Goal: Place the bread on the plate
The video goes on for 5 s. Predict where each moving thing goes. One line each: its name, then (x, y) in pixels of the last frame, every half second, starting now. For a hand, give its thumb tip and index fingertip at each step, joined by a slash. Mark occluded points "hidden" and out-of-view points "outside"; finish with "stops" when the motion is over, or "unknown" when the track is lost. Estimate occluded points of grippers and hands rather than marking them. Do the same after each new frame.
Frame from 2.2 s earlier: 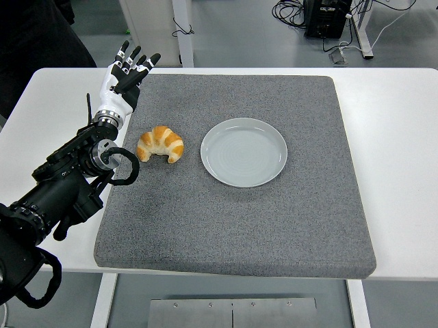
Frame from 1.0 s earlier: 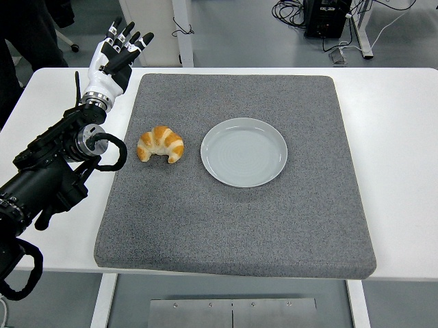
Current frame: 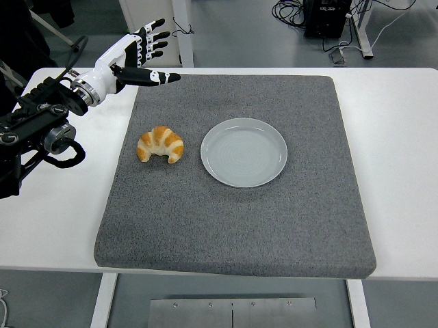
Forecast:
croissant: (160, 143) (160, 143) (160, 143) (160, 143) (160, 143) (160, 145) (160, 146) (160, 146) (160, 145) (156, 135) (148, 97)
white and black robot hand: (179, 77)/(164, 21) (170, 101)/(170, 38) (164, 129)/(180, 63) (155, 148)/(179, 88) (151, 156)/(177, 99) (149, 157)/(173, 101) (157, 160)/(180, 107) (162, 162)/(184, 118) (162, 161)/(182, 129) (159, 149)/(175, 127) (151, 112)/(167, 88)

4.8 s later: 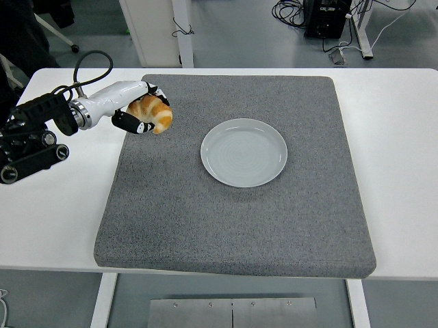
croissant: (150, 113) (143, 60) (158, 49) (208, 61) (245, 80) (253, 112) (243, 137) (242, 147) (236, 153) stops
white and black robot hand: (153, 127)/(168, 105) (146, 75)/(162, 51) (161, 65)/(178, 39) (211, 77)/(232, 52) (247, 96)/(269, 72) (254, 126)/(276, 106) (245, 149)/(265, 131) (243, 160)/(263, 142) (237, 165)/(257, 147) (236, 167)/(267, 124) (238, 159)/(268, 103)

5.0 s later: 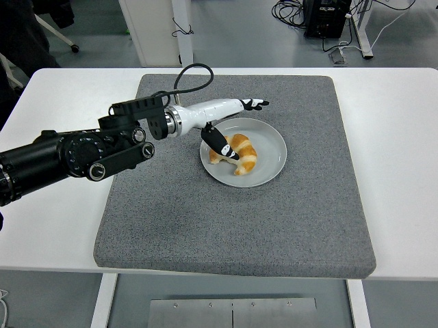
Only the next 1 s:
white and black robot hand: (238, 159)/(268, 103) (232, 101)/(243, 36) (204, 50)/(190, 4)

